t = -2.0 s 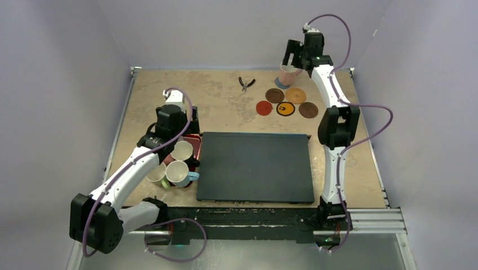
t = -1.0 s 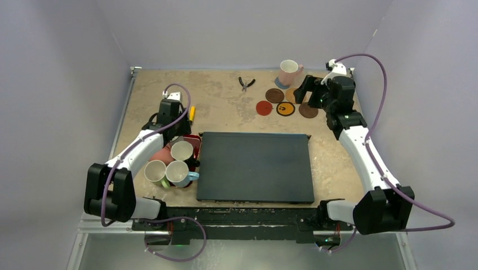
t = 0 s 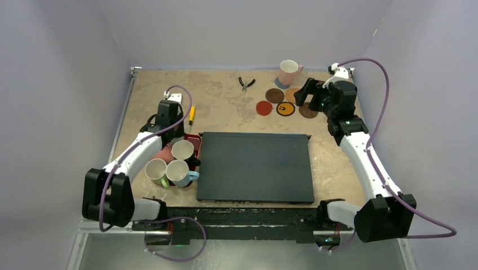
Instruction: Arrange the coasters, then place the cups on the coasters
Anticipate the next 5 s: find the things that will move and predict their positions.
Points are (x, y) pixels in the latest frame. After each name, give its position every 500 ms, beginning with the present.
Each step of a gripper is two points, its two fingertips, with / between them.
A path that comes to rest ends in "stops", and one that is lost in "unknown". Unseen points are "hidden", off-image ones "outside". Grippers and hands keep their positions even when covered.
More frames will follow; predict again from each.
white mug with black rim and handle: (175, 138) (188, 124) (203, 115) (225, 132) (246, 147) (248, 144) (248, 144) (247, 144) (246, 143) (245, 143) (262, 123)
robot's left gripper: (180, 129)/(180, 129) (175, 121)/(175, 121) (215, 106)/(215, 106) (245, 139)/(245, 139) (250, 147)/(250, 147) (250, 145)/(250, 145) (251, 145)/(251, 145) (251, 144)/(251, 144) (251, 143)/(252, 144) (253, 138)/(260, 149) (233, 110)/(247, 123)
robot's right gripper: (296, 94)/(315, 96) (298, 93)/(317, 95) (288, 100)/(304, 101) (262, 117)/(274, 116) (256, 127)/(266, 127) (251, 136)/(259, 136) (248, 139)/(254, 139) (246, 138)/(252, 139) (246, 136)/(248, 137) (253, 139)/(253, 139) (274, 121)/(274, 121)

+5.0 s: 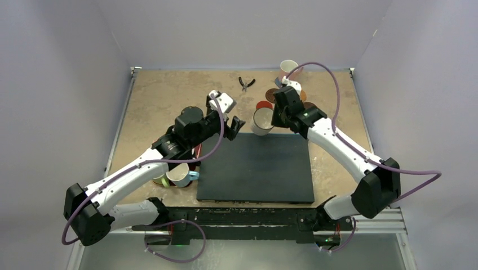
white mug with black rim and handle: (263, 122) (276, 99) (276, 93) (276, 89) stops
robot's left gripper: (231, 108)/(245, 121) (213, 104)/(232, 114) (210, 105)/(228, 113) (210, 106)/(228, 114) (210, 106)/(228, 114) (209, 105)/(227, 114) (208, 105)/(227, 113) (209, 105)/(227, 113) (209, 106)/(227, 114) (210, 112)/(228, 119) (180, 129)/(200, 127)
robot's right gripper: (275, 119)/(275, 119) (288, 97)/(288, 97) (287, 84)/(287, 84) (285, 84)/(285, 84) (286, 85)/(286, 85) (286, 84)/(286, 84) (285, 84)/(285, 84) (283, 81)/(288, 81) (278, 80)/(290, 81) (279, 68)/(298, 69) (277, 95)/(295, 97)

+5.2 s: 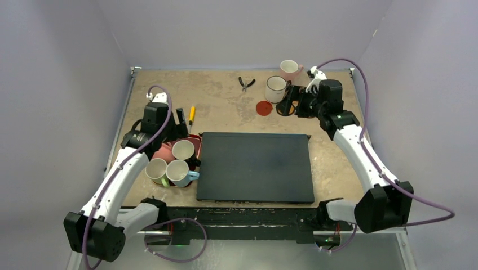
black mug with cream interior: (184, 153) (184, 153) (184, 153) (186, 150) (187, 148) (185, 133) (200, 121) (216, 116) (214, 120) (215, 124) (232, 114)
robot's left gripper: (169, 133)/(187, 130) (173, 143)/(183, 141) (174, 148)/(184, 145) (178, 149)/(185, 148) (179, 148)/(179, 148) (177, 133)/(177, 133) (198, 120)/(199, 120) (210, 118)/(210, 118) (210, 124)/(210, 124) (211, 128)/(211, 128) (218, 124)/(230, 120)
robot's right gripper: (278, 106)/(295, 107) (276, 109)/(293, 108) (275, 111)/(290, 111) (273, 114)/(288, 114) (272, 114)/(287, 114) (275, 111)/(290, 111) (239, 116)/(255, 114) (220, 120)/(237, 119) (222, 120)/(230, 120) (225, 121)/(225, 121) (241, 112)/(241, 112)

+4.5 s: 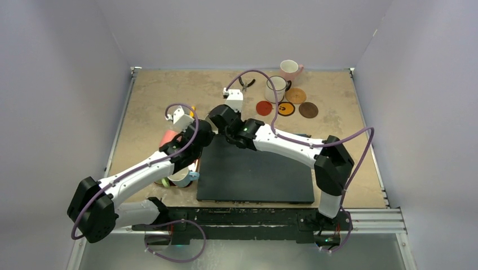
black mug with cream interior: (214, 125) (231, 115) (265, 101) (304, 95) (306, 89) (305, 89) (303, 88) stops
robot's left gripper: (210, 128)/(211, 128) (217, 124)/(229, 119) (219, 119)/(235, 121) (191, 94)/(208, 95) (175, 103)/(193, 104) (167, 100)/(187, 100) stops
robot's right gripper: (225, 121)/(225, 121) (239, 113)/(239, 113) (275, 99)/(275, 99) (319, 94)/(319, 94) (317, 87)/(317, 87) (315, 87)/(315, 87) (313, 84)/(313, 84) (311, 86)/(311, 86) (310, 86)/(310, 86) (309, 86)/(309, 86) (306, 83)/(309, 84)

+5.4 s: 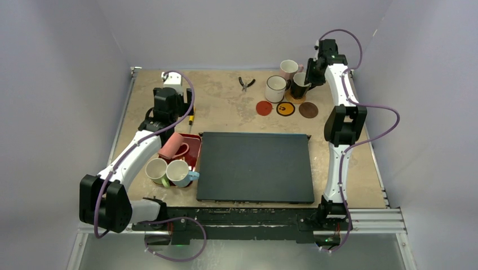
robot's right gripper: (305, 82)/(310, 83) (303, 81)/(308, 82) (306, 80)/(307, 81) (305, 81)/(305, 81) (305, 82)/(305, 82) (308, 83)/(308, 83) (312, 83)/(312, 83) (311, 82)/(311, 82) (310, 82)/(310, 82) (308, 80)/(310, 81) (305, 72)/(316, 74)

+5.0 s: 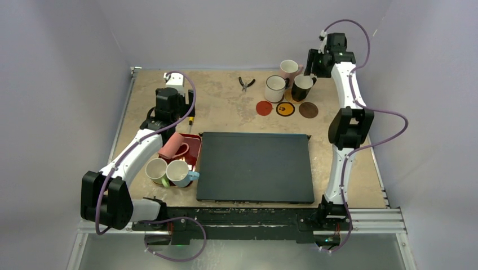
robot's right gripper: (305, 73)/(316, 74) (306, 78)/(317, 81) (307, 83)/(313, 84) (307, 82)/(311, 83) (305, 80)/(309, 81) (307, 83)/(309, 84) (307, 85)/(307, 85) (308, 85)/(308, 85) (310, 85)/(310, 85) (308, 83)/(311, 85) (305, 77)/(316, 83)

